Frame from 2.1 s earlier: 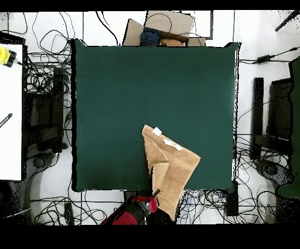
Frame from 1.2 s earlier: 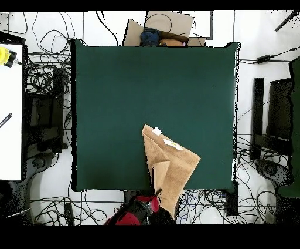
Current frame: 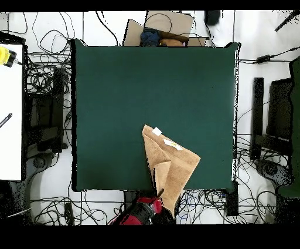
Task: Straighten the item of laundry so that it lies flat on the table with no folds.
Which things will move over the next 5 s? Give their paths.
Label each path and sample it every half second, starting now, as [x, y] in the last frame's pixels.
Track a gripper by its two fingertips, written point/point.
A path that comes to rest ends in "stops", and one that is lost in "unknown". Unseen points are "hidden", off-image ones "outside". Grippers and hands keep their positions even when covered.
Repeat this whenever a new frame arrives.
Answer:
gripper: [162, 189]/[162, 189] [164, 187]/[164, 187] [166, 185]/[166, 185] [167, 184]/[167, 184] [167, 184]/[167, 184] [167, 184]/[167, 184] [167, 184]/[167, 184] [163, 184]/[163, 184] [162, 184]/[162, 184] [158, 184]/[158, 184] [156, 184]/[156, 184]

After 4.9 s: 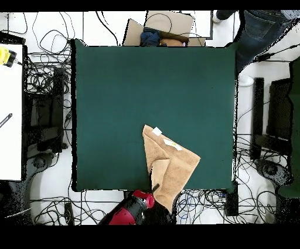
tan towel: [169, 166] [168, 166] [168, 167] [167, 166] [167, 166] [165, 162] [162, 157] [162, 153] stops
gripper: [157, 184]/[157, 184] [154, 183]/[154, 183] [152, 182]/[152, 182] [149, 180]/[149, 180] [146, 177]/[146, 177] [140, 172]/[140, 172] [134, 160]/[134, 160] [132, 154]/[132, 154] stops

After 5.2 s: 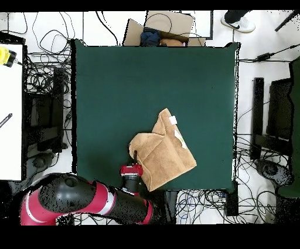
tan towel: [162, 152] [162, 152] [162, 152] [163, 152] [163, 152] [162, 151] [161, 151] [159, 150] [156, 149] [154, 149] [153, 149]
gripper: [133, 151]/[133, 151] [132, 152]/[132, 152] [133, 151]/[133, 151] [134, 151]/[134, 151] [134, 151]/[134, 151] [132, 150]/[132, 150] [129, 150]/[129, 150] [126, 150]/[126, 150] [123, 152]/[123, 152] [121, 152]/[121, 152] [120, 154]/[120, 154]

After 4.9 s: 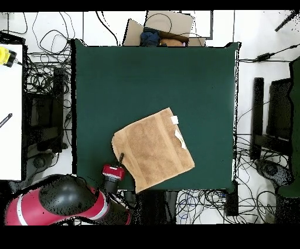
tan towel: [153, 149] [151, 150] [150, 151] [149, 151] [147, 152] stops
gripper: [120, 153]/[120, 153] [119, 154]/[119, 154] [118, 156]/[118, 156] [117, 157]/[117, 157] [116, 158]/[116, 158] [115, 160]/[115, 160] [112, 160]/[119, 162] [111, 160]/[119, 162] [110, 160]/[117, 163] [108, 161]/[116, 163] [107, 161]/[115, 164]

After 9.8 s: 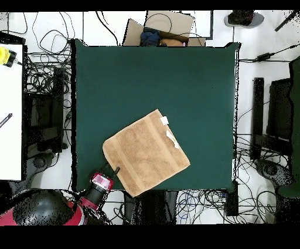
gripper: [110, 163]/[117, 166] [110, 163]/[117, 166] [110, 162]/[117, 166] [111, 162]/[118, 166] [111, 162]/[118, 166] [111, 161]/[118, 166] [111, 161]/[118, 165] [112, 160]/[118, 165] [112, 160]/[118, 164] [114, 155]/[120, 160] [118, 155]/[124, 162]

